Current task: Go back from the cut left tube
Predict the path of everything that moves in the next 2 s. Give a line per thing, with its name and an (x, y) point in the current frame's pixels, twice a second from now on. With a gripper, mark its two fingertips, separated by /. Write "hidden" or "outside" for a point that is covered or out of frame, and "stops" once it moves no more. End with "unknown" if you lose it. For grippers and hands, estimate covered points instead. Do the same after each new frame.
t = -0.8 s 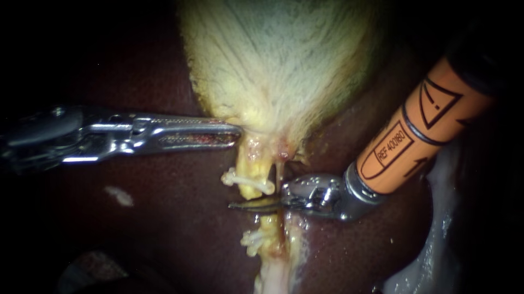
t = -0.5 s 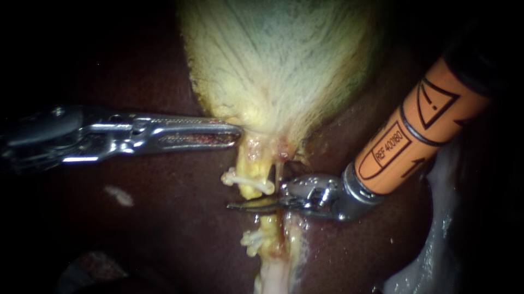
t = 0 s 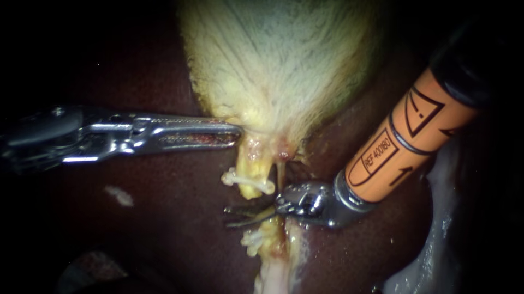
right gripper: (224, 211)/(225, 225) (230, 216)/(233, 246) (278, 191)/(285, 229) (318, 169)/(328, 214) (323, 161)/(333, 207)

